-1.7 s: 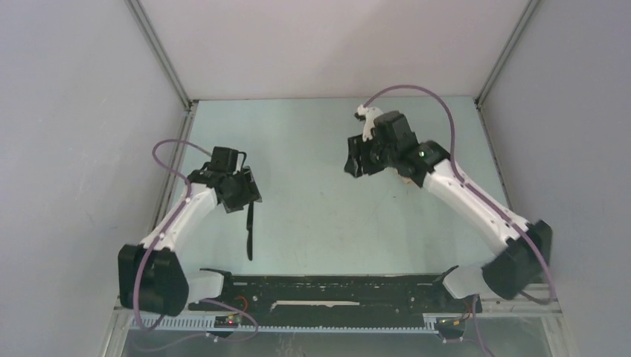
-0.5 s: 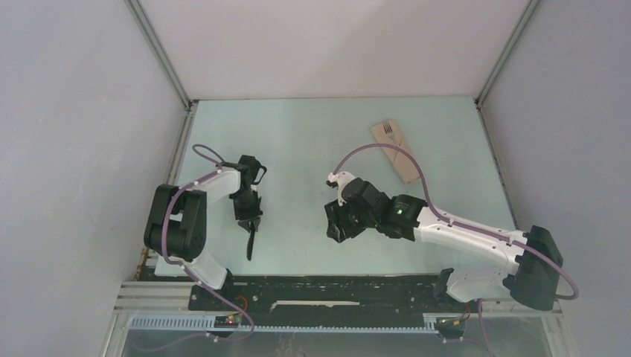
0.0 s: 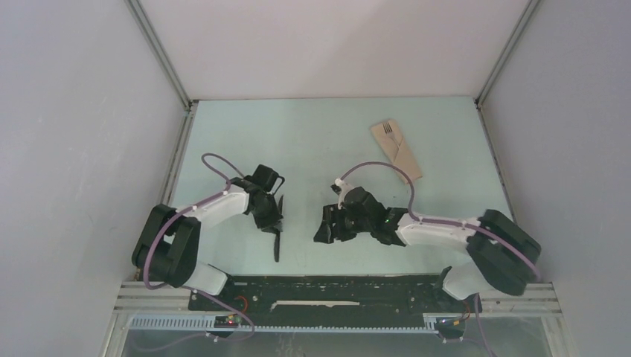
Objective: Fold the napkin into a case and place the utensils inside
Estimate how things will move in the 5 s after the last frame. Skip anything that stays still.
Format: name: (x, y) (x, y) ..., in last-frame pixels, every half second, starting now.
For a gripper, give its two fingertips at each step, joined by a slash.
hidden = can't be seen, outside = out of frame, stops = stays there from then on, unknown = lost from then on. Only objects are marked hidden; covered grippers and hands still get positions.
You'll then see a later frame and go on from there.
black knife: (279, 229) (295, 226) (297, 225) (297, 226) (297, 226) (299, 226) (307, 227) (313, 227) stops
robot's left gripper: (278, 231)/(280, 230) (296, 228)/(297, 227) (299, 222)/(299, 222) (245, 209)/(261, 201) (224, 206)/(242, 198) (222, 205)/(240, 198) (247, 211)/(266, 203) (286, 231)/(296, 218) (260, 218)/(274, 205) (240, 220)/(258, 207) (239, 221)/(258, 208)
robot's right gripper: (315, 239)/(328, 236) (296, 243)/(305, 241) (295, 237)/(302, 236) (283, 231)/(303, 231) (290, 236)/(303, 236) (302, 234)/(303, 234) (317, 234)/(317, 234) (323, 235)/(323, 235) (303, 228)/(318, 221) (309, 230)/(320, 224) (313, 230)/(321, 226)

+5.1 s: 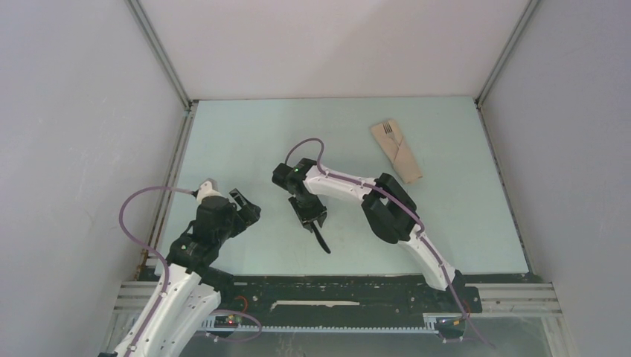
robot's left gripper: (239, 221)/(258, 208) (239, 221)/(258, 208) (239, 221)/(258, 208) (243, 221)/(261, 208) (275, 230)/(288, 217) (282, 225)/(292, 212) (271, 227)/(283, 215) (269, 229)/(282, 217) (274, 229)/(287, 215) (280, 226)/(290, 212) (288, 239)/(300, 223)
robot's right gripper: (313, 230)/(321, 226) (315, 234)/(321, 231) (315, 233)/(321, 230) (318, 230)/(318, 230) (318, 231)/(318, 231) (315, 230)/(318, 229) (306, 232)/(319, 224) (310, 227)/(316, 224) (313, 221)/(313, 221) (308, 227)/(321, 219) (333, 229)/(349, 227)

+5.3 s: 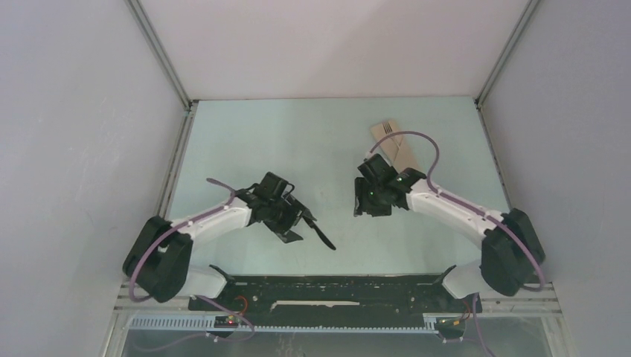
black knife: (314, 226) (314, 226) (315, 226) (311, 227) (295, 230) (293, 230) (292, 229) (300, 228) (321, 226) (334, 226) (332, 227)
robot's left gripper: (303, 237)/(315, 220) (318, 244)/(327, 230) (325, 242)/(330, 234) (324, 241)/(324, 241) (304, 246)/(304, 246) (301, 244)/(301, 244) (300, 245)/(300, 245) (299, 243)/(299, 243) (303, 206)/(319, 208) (316, 191)/(321, 196) (323, 197)/(324, 198)
robot's right gripper: (355, 214)/(371, 215) (366, 224)/(380, 223) (369, 223)/(382, 222) (365, 223)/(381, 223) (335, 211)/(347, 217) (308, 216)/(318, 223) (288, 222)/(295, 226) (288, 231)/(288, 231) (316, 234)/(316, 234) (328, 238)/(328, 238) (326, 236)/(326, 236)

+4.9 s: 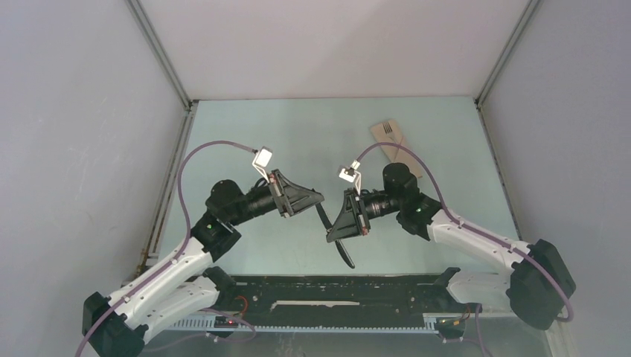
black knife: (333, 229) (325, 218) (318, 215) (318, 212) (318, 211) (319, 208) (347, 176) (375, 142) (377, 140) stops
robot's left gripper: (322, 195)/(324, 197) (317, 189)/(317, 189) (311, 188)/(311, 188) (309, 185)/(309, 185) (308, 184)/(308, 184) (307, 183)/(307, 183) (282, 178)/(296, 172) (287, 189)/(304, 187) stops
robot's right gripper: (326, 237)/(326, 237) (313, 222)/(322, 214) (300, 202)/(311, 195) (306, 203)/(314, 198) (307, 204)/(312, 200) (309, 200)/(309, 200) (355, 166)/(355, 166) (373, 121)/(373, 121) (374, 124)/(374, 124) (372, 126)/(372, 126) (375, 131)/(375, 131)

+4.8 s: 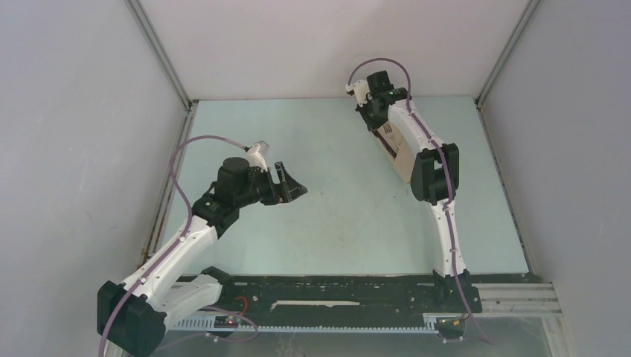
black knife: (380, 136) (381, 139) (382, 142) (384, 144) (386, 147) (388, 148) (389, 149) (390, 152) (392, 156) stops
robot's left gripper: (288, 191)/(306, 189) (288, 192)/(306, 190) (289, 195)/(306, 193) (289, 196)/(306, 194) (289, 196)/(306, 194) (290, 195)/(307, 193) (291, 195)/(307, 193) (291, 194)/(308, 192) (291, 194)/(308, 192) (291, 195)/(308, 192) (283, 179)/(302, 175)
robot's right gripper: (373, 127)/(373, 127) (378, 137)/(378, 137) (383, 141)/(383, 141) (387, 145)/(387, 145) (390, 145)/(390, 145) (392, 148)/(392, 148) (390, 146)/(390, 146) (392, 152)/(392, 152) (396, 158)/(396, 158) (389, 159)/(399, 154) (377, 167)/(404, 154)

